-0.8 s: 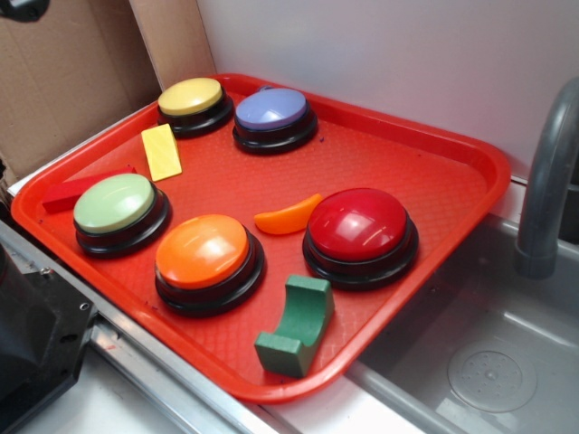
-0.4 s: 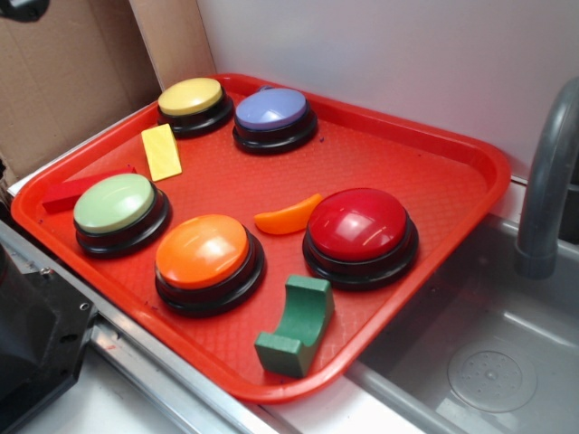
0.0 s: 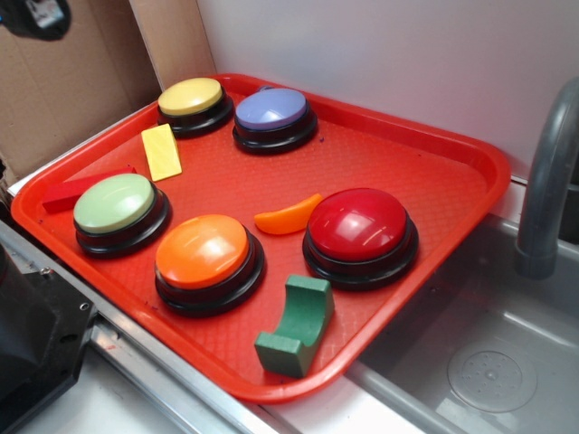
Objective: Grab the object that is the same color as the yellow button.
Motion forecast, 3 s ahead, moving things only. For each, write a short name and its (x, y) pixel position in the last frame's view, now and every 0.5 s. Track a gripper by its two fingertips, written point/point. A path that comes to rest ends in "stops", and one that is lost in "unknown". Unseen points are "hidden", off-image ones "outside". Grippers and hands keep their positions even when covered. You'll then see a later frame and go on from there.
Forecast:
robot's right gripper: (2, 25)/(55, 33) (48, 53)/(114, 53) (73, 95)/(141, 83) (109, 128)/(169, 111) (129, 152)/(186, 135) (134, 164)/(187, 148) (139, 158)/(179, 147)

